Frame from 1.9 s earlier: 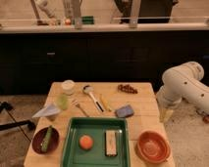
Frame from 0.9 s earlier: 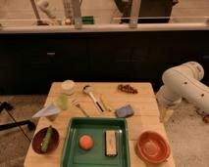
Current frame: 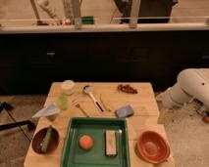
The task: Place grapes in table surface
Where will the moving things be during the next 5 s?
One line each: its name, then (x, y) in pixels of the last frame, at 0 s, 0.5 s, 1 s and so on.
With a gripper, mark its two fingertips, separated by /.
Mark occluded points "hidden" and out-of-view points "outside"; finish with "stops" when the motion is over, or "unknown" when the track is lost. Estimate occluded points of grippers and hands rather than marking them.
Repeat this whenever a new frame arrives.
robot's right gripper: (160, 123)/(156, 100) (147, 114)/(147, 93) (139, 108)/(142, 88) (139, 109)/(142, 89) (137, 108)/(142, 89) (135, 100)/(140, 83) (134, 98)/(140, 81) (134, 98)/(140, 81) (132, 96)/(139, 81) (129, 96)/(135, 82) (130, 95)/(134, 84)

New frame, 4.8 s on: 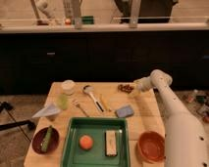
bunch of dark red grapes: (127, 88) (126, 87) (126, 86) (127, 84) (128, 82) (126, 76) (124, 70) (122, 68) (124, 68) (127, 72) (128, 75)
robot's right gripper: (129, 96)/(134, 82) (130, 92)/(132, 86) (131, 90)/(131, 89) (133, 87)/(133, 87) (133, 81)/(133, 80) (132, 73)/(132, 72) (129, 67)/(130, 65) (128, 63)/(128, 62) (130, 63)/(130, 62) (134, 66)/(134, 65) (133, 70)/(133, 69)

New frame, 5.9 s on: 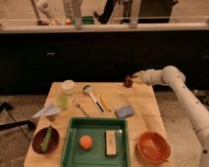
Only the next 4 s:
bunch of dark red grapes: (128, 82) (125, 85) (124, 88) (126, 90) (129, 90) (130, 90) (130, 90) (130, 91) (131, 92)
robot's right gripper: (134, 78)/(134, 77) (132, 81)/(132, 80) (128, 85)/(129, 84) (131, 89)/(131, 89) (137, 91)/(137, 89) (137, 91)/(137, 89) (136, 93)/(138, 87) (135, 96)/(140, 84) (134, 97)/(140, 83)

